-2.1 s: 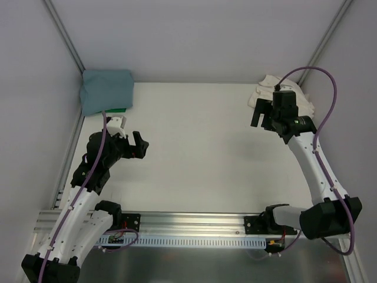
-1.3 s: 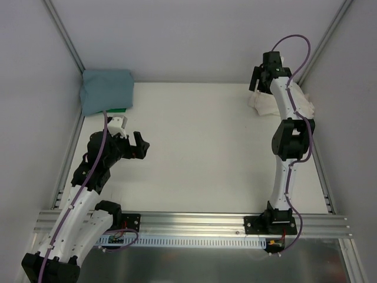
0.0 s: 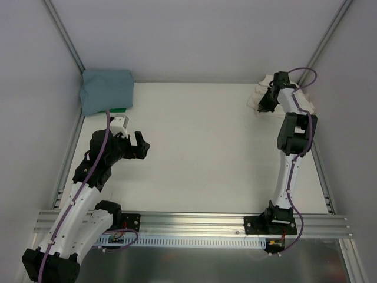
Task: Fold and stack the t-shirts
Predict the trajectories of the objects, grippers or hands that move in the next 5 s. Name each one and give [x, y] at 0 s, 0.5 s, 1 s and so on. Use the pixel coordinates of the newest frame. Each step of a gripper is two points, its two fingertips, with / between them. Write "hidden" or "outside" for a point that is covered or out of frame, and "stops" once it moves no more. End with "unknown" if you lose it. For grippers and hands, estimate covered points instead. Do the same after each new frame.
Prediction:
cream white t-shirt: [282, 98] [235, 94] [165, 136] [154, 152] [154, 152] [154, 152] [154, 152] [155, 152] [178, 151] [215, 151] [213, 157]
robot's left gripper: [129, 142]/[149, 144] [129, 141]/[149, 144] [129, 141]/[148, 144] [129, 143]/[149, 144] [149, 142]/[170, 142] [149, 150]/[171, 150] [150, 157]/[173, 159] [155, 161]/[178, 165] [155, 163]/[178, 168] [160, 161]/[183, 166] [161, 162]/[184, 168]
robot's right gripper: [259, 110]/[259, 110] [227, 68]/[227, 68] [168, 125]/[178, 128] [187, 129]/[201, 128] [200, 135]/[217, 137] [185, 123]/[198, 129] [182, 111]/[192, 119] [181, 112]/[183, 114] [215, 120]/[215, 120] [259, 127]/[259, 127] [261, 153]/[261, 153]

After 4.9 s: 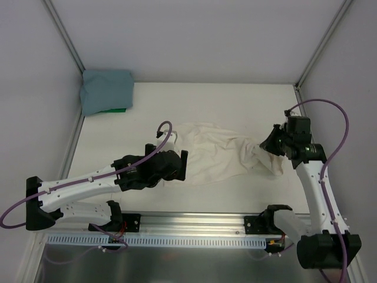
cream white t-shirt: [212, 154] [217, 170] [217, 170] [217, 170] [217, 170] [217, 170] [217, 170] [202, 167] [194, 167] [198, 172] [198, 173]
robot's left gripper: [161, 162]/[184, 168] [166, 162]/[188, 168] [162, 125]/[183, 127] [168, 121]/[185, 121] [160, 127]/[177, 126] [163, 133]/[178, 132] [174, 134]/[175, 134] [157, 120]/[157, 120] [153, 133]/[153, 133] [151, 158]/[152, 158] [151, 163]/[151, 163]
robot's right gripper: [262, 145]/[262, 145] [247, 180]/[258, 185] [245, 149]/[261, 157] [246, 148]/[262, 156] [246, 150]/[263, 157] [246, 151]/[263, 158] [245, 155]/[262, 162] [242, 157]/[258, 165] [236, 150]/[250, 160] [239, 157]/[241, 158] [241, 153]/[250, 159]

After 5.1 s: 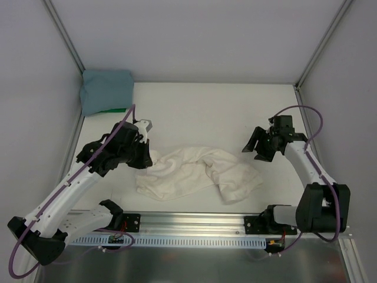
cream white t-shirt: [198, 173] [198, 173] [198, 169] [200, 162] [198, 168] [206, 173] [206, 174] [206, 174] [207, 176] stops
robot's right gripper: [243, 151]/[255, 157] [244, 164]/[256, 171] [246, 167]/[246, 167] [252, 110]/[252, 110] [253, 168]/[254, 169] [242, 173]/[258, 183] [238, 153]/[253, 163] [225, 167]/[238, 175] [225, 195]/[238, 202] [228, 179]/[243, 186] [233, 160]/[248, 166]

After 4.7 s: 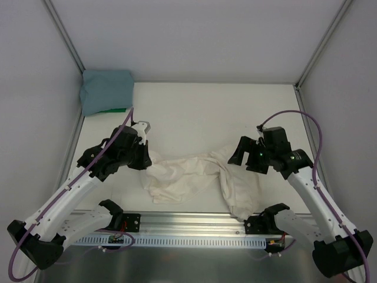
cream white t-shirt: [207, 178] [207, 178] [207, 178] [207, 178] [207, 178] [207, 178] [210, 168] [213, 155] [211, 162] stops
robot's right gripper: [229, 162]/[247, 168] [233, 160]/[248, 166] [243, 147]/[251, 152] [243, 145]/[250, 150] [245, 146]/[252, 151] [246, 148]/[247, 149] [248, 136]/[248, 136] [260, 109]/[260, 109] [254, 126]/[254, 126] [247, 127]/[260, 138] [248, 132]/[256, 139]

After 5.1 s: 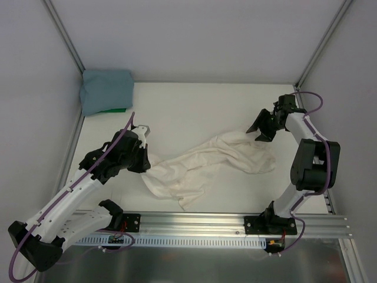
cream white t-shirt: [211, 163] [211, 163] [215, 152] [214, 143] [206, 136] [208, 145] [214, 172] [223, 174] [226, 178] stops
robot's left gripper: [149, 165]/[150, 165] [149, 165]/[150, 165] [149, 165]/[149, 165] [145, 162]/[146, 163] [123, 129]/[124, 129] [92, 129]/[92, 129] [100, 132]/[101, 132] [149, 163]/[149, 163] [156, 185]/[165, 183] [158, 181]/[171, 178] [159, 182]/[171, 179]
robot's right gripper: [248, 132]/[256, 139] [252, 135]/[252, 135] [259, 108]/[259, 108] [274, 78]/[274, 78] [296, 80]/[296, 80] [327, 100]/[327, 100] [324, 98]/[324, 98] [295, 113]/[295, 113] [295, 120]/[295, 120] stops

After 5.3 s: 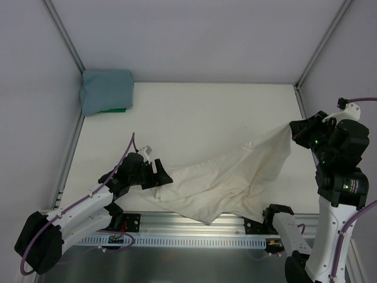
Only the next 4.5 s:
cream white t-shirt: [226, 180] [224, 178] [210, 169] [204, 169] [216, 177] [223, 180] stops
robot's left gripper: [160, 183]/[172, 180] [162, 176]/[163, 176] [134, 137]/[134, 137] [118, 134]/[119, 134] [152, 179]/[152, 179] [163, 197]/[164, 197] [159, 185]/[164, 183] [155, 194]/[160, 192] [155, 196]/[160, 194] [158, 193]/[161, 192]

